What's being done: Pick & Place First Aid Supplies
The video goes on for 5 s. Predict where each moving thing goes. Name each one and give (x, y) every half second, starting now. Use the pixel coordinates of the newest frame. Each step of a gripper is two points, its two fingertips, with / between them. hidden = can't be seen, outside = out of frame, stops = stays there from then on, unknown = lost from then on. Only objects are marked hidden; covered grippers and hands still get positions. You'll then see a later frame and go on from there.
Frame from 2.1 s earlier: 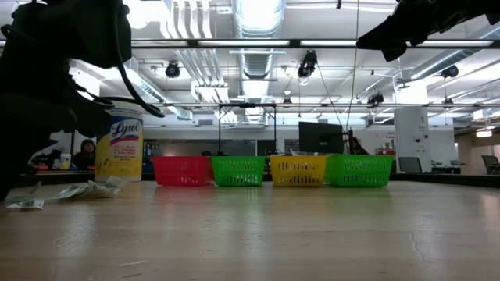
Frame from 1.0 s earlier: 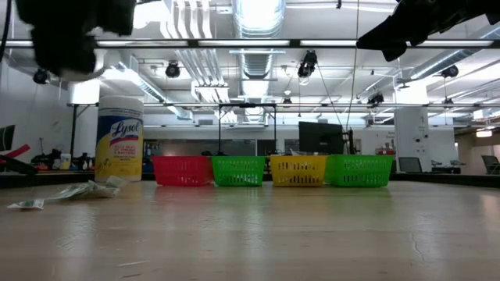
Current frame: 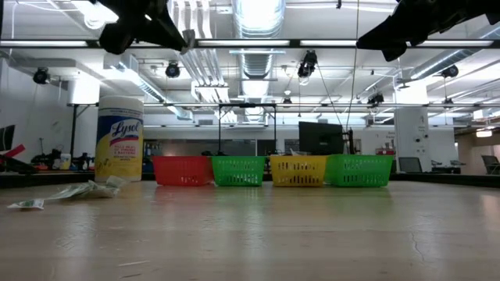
wrapped adhesive bandage: (187, 41) (196, 78) (204, 114) hidden hidden hidden hidden hidden hidden hidden hidden
robot's left gripper: (183, 41)/(183, 41) (200, 75)/(200, 75) (204, 109)/(204, 109) (192, 145)/(192, 145) (187, 167)/(187, 167) (187, 169)/(187, 169) (183, 158)/(192, 160) (182, 123)/(192, 120) (164, 96)/(179, 86) (113, 99)/(136, 91) (49, 140)/(82, 135)

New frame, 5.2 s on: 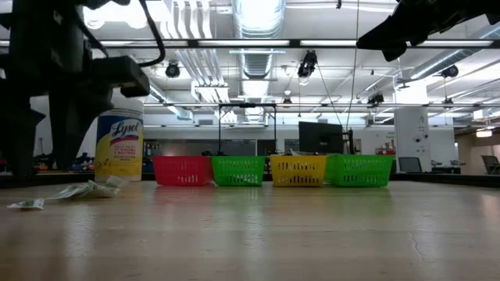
wrapped adhesive bandage: (26, 205) (26, 205) (21, 205) (20, 206) (15, 207) (8, 207) hidden hidden hidden hidden hidden
robot's left gripper: (36, 160)/(71, 155) (16, 189)/(54, 184) (12, 197)/(43, 193) (17, 198)/(32, 196) (32, 193)/(32, 193) outside outside outside outside/(12, 154) outside/(22, 181) outside/(13, 187)

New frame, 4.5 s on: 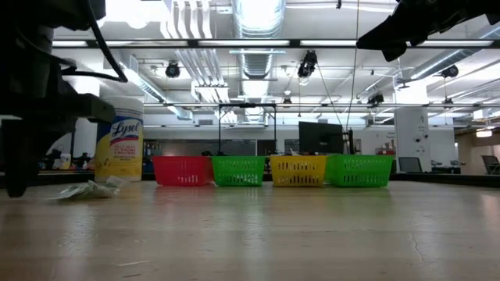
wrapped adhesive bandage: hidden hidden hidden hidden hidden hidden (118, 105) (162, 83) (193, 89) (194, 139) hidden
robot's left gripper: outside/(22, 181) outside/(13, 187) outside/(8, 159) outside outside outside (102, 121)/(102, 121) (168, 70)/(168, 70) (194, 78)/(194, 78) (197, 126)/(197, 126) (193, 161)/(193, 161)

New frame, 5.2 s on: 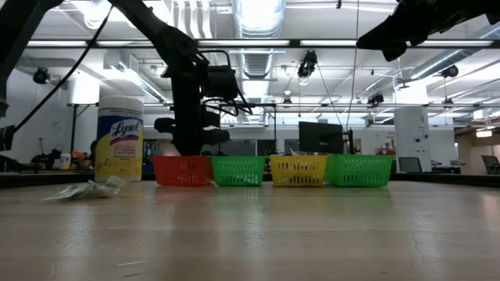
robot's left gripper: (193, 161)/(193, 161) (190, 160)/(196, 162) (185, 124)/(195, 122) (162, 93)/(174, 86) (107, 109)/(126, 105) (79, 156)/(106, 150) (62, 174)/(89, 170) (52, 194)/(80, 191) (51, 197)/(75, 195) (57, 192)/(71, 191) (66, 185)/(67, 185)

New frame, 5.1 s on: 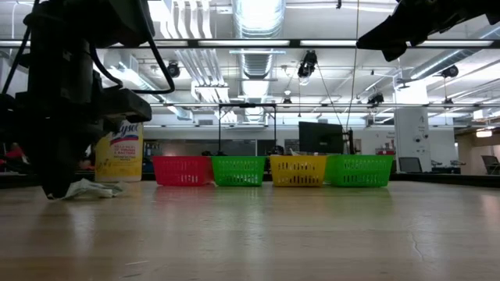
wrapped adhesive bandage: (66, 191) (90, 154) (114, 117) (164, 113) (215, 109) (199, 136) (186, 158) hidden hidden hidden hidden
robot's left gripper: (65, 185)/(66, 185) (56, 166)/(56, 166) (109, 112)/(109, 112) (193, 82)/(193, 82) (213, 99)/(213, 99) (192, 134)/(192, 134) (186, 162)/(186, 162) (185, 162)/(186, 162) (183, 161)/(189, 163) (184, 141)/(194, 141) (190, 105)/(201, 99)

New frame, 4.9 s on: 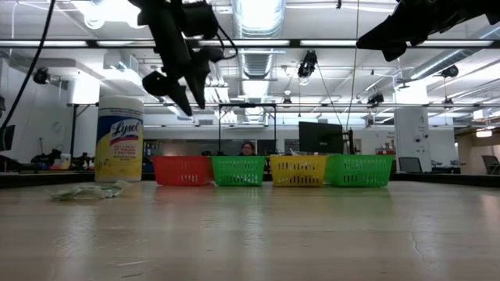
robot's left gripper: (189, 112)/(200, 107) (183, 90)/(194, 81) (134, 88)/(151, 79) (81, 126)/(103, 122) (69, 158)/(94, 153) (53, 173)/(79, 170) (42, 184)/(68, 182) (42, 183)/(68, 181) (50, 181)/(75, 179) (48, 187)/(69, 185) (51, 190)/(61, 190)

